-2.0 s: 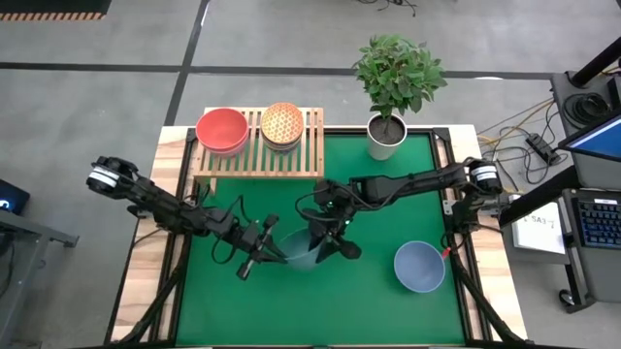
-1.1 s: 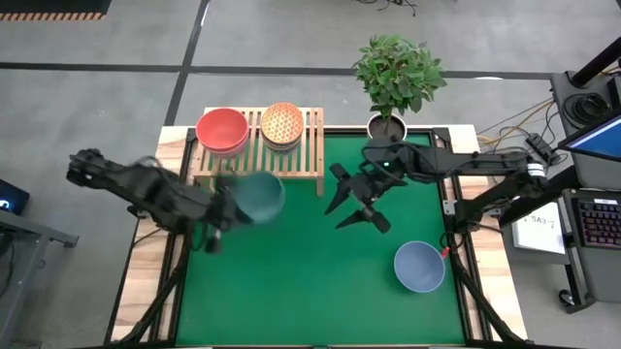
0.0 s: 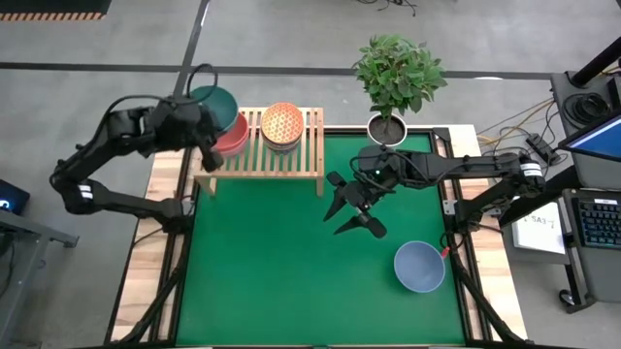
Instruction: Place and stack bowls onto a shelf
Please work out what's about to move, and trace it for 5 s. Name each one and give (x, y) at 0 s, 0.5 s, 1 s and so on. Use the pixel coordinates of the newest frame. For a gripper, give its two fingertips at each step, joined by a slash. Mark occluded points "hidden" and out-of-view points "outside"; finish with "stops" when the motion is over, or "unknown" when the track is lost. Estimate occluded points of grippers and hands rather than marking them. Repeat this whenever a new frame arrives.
teal bowl: (213, 111) (216, 116) (221, 127) stops
blue bowl: (419, 267) (419, 267) (419, 267) (419, 267) (419, 267) (419, 267) (419, 267) (419, 267) (419, 266) (381, 258) (324, 249)
robot's left gripper: (226, 131)/(226, 131) (230, 125)/(231, 125) (233, 121)/(236, 127) (223, 118)/(224, 120) (237, 130)/(237, 130) (241, 157)/(241, 157) (254, 213)/(254, 213) (256, 234)/(256, 234) stops
robot's right gripper: (333, 233)/(324, 222) (334, 234)/(325, 223) (334, 234)/(325, 223) (334, 235)/(325, 224) (334, 236)/(325, 225) (332, 236)/(324, 225) (341, 241)/(344, 233) (384, 265)/(393, 258) (389, 270)/(397, 263) (386, 273)/(386, 273) (327, 278)/(327, 278)

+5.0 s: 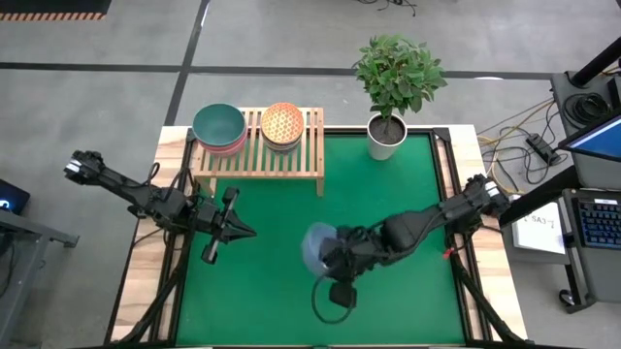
blue bowl: (324, 249) (303, 151) (292, 117) (285, 152) (290, 207) (297, 238) (286, 223) (267, 193) (248, 163) (232, 135) (219, 115)
robot's left gripper: (254, 233)/(254, 233) (253, 233)/(253, 233) (248, 234)/(248, 234) (237, 216)/(237, 216) (255, 200)/(254, 211) (277, 226)/(272, 241) (282, 250)/(281, 253) (277, 246)/(277, 246) (243, 185)/(243, 185) (224, 132)/(224, 132) (231, 131)/(231, 132)
robot's right gripper: (327, 278)/(327, 278) (305, 178)/(305, 178) (293, 143)/(293, 143) (281, 148)/(281, 148) (316, 229)/(316, 229) (319, 254)/(319, 254) (317, 255)/(317, 255) (316, 251)/(307, 243) (320, 217)/(313, 205) (331, 219)/(323, 207) (331, 226)/(324, 215)

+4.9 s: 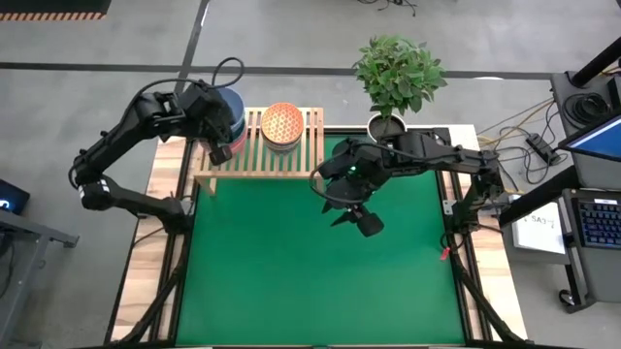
robot's left gripper: (230, 131)/(230, 131) (228, 132)/(231, 139) (234, 122)/(236, 125) (237, 130)/(237, 130) (239, 166)/(239, 166) (241, 183)/(241, 183) (254, 218)/(254, 218) (246, 223)/(246, 223) stops
robot's right gripper: (331, 225)/(324, 214) (333, 234)/(325, 224) (333, 238)/(326, 228) (335, 238)/(329, 227) (341, 237)/(335, 227) (349, 215)/(345, 204) (350, 212)/(347, 202) (352, 208)/(349, 197) (356, 200)/(353, 192) (372, 195)/(370, 187) (387, 194)/(386, 187)

